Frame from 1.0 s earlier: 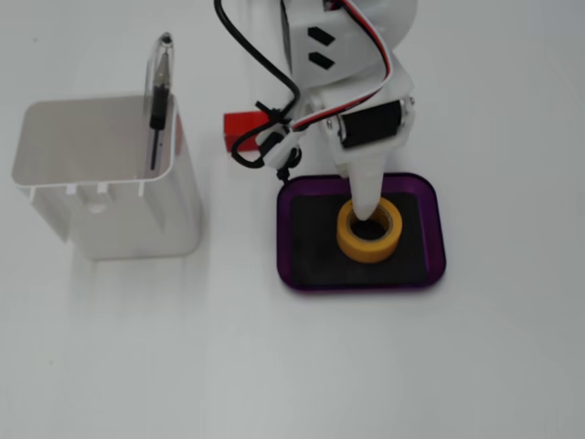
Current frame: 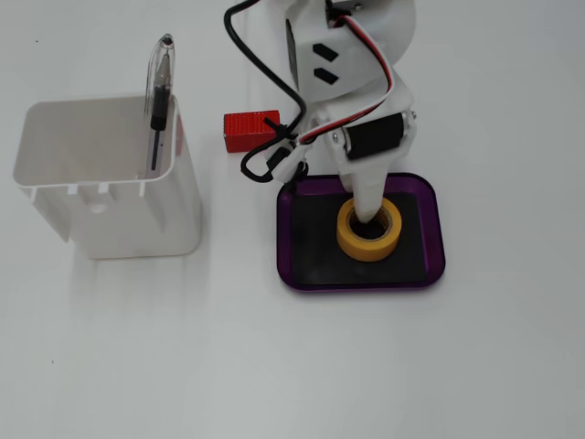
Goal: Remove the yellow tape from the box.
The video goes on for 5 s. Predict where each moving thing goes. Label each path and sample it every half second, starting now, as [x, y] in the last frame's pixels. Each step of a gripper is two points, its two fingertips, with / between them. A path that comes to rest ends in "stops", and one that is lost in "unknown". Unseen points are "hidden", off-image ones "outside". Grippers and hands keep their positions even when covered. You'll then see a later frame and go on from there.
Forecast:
yellow tape roll: [369, 230] [362, 209] [372, 137] [349, 76] [332, 94] [335, 100] [336, 105] stops
white robot gripper: [366, 222]/[360, 195] [359, 206]/[359, 197] [368, 136]/[367, 127] [345, 76]/[345, 67] [328, 92]/[328, 84] outside outside [308, 58]/[304, 71] [298, 75]/[298, 70] [300, 69]/[300, 66] [300, 69]/[300, 66]

